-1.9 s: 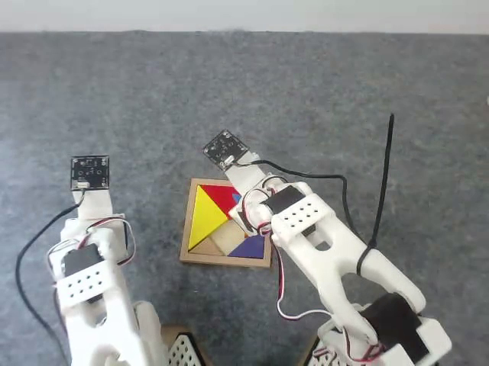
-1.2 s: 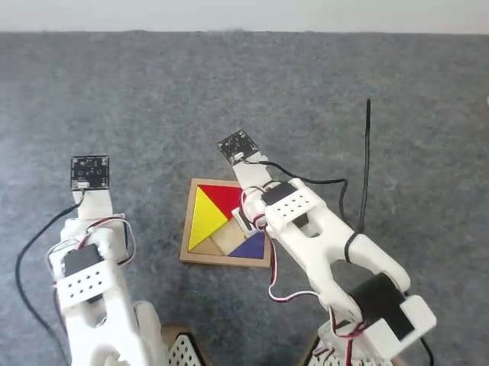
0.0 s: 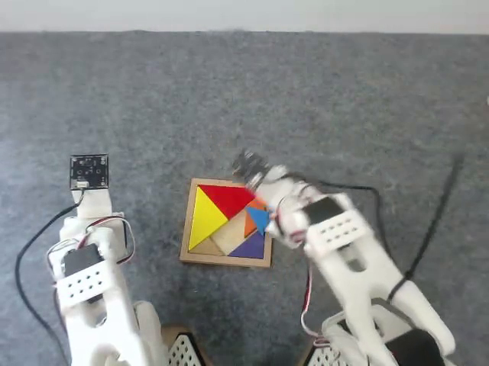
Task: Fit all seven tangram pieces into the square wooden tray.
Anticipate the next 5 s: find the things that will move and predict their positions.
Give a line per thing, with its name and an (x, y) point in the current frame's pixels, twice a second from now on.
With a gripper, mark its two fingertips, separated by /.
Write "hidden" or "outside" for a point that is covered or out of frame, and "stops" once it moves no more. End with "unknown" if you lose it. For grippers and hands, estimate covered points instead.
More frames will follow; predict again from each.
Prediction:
right gripper: (273, 213)/(287, 228) (293, 226)/(314, 236) (292, 230)/(318, 237) (292, 228)/(316, 233) (297, 214)/(319, 222) (248, 231)/(273, 234) (222, 234)/(247, 237) (216, 234)/(241, 235) (213, 251)/(237, 248) (221, 242)/(245, 242) (225, 235)/(249, 239)

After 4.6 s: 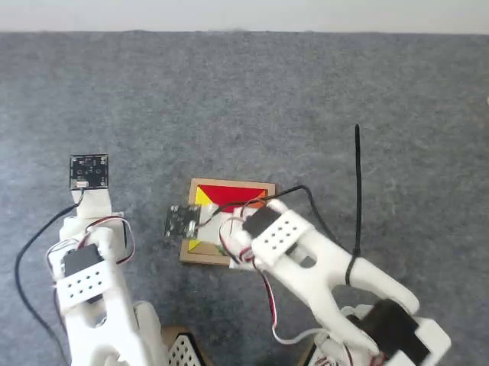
left gripper: (105, 220)/(105, 229) (105, 220)/(105, 229) (105, 220)/(105, 229) (105, 220)/(105, 229) (105, 220)/(105, 229) (105, 220)/(105, 229) (105, 220)/(105, 229) (105, 220)/(105, 229) (105, 220)/(105, 229) (117, 217)/(116, 225) (125, 212)/(124, 221)
right gripper: (223, 239)/(248, 240) (226, 234)/(250, 238) (228, 230)/(252, 236) (231, 226)/(254, 234) (237, 223)/(258, 234) (243, 221)/(262, 233) (248, 218)/(266, 232) (252, 215)/(266, 228) (255, 212)/(266, 223) (267, 208)/(277, 220) (278, 213)/(289, 222)

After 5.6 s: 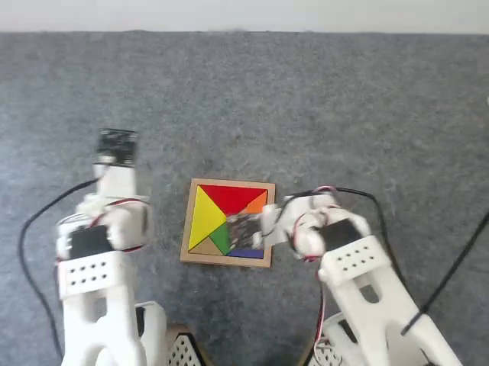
left gripper: (127, 204)/(126, 212) (118, 210)/(118, 218) (110, 216)/(110, 225) (102, 223)/(102, 231) (102, 224)/(102, 232) (108, 224)/(108, 232) (114, 229)/(114, 237) (121, 235)/(120, 244) (127, 242)/(126, 250) stops
right gripper: (293, 234)/(307, 233) (274, 229)/(287, 225) (254, 223)/(267, 217) (235, 218)/(247, 209) (245, 210)/(260, 205) (278, 187)/(292, 195) (308, 202)/(318, 212) (336, 227)/(342, 236) (364, 252)/(367, 260) stops

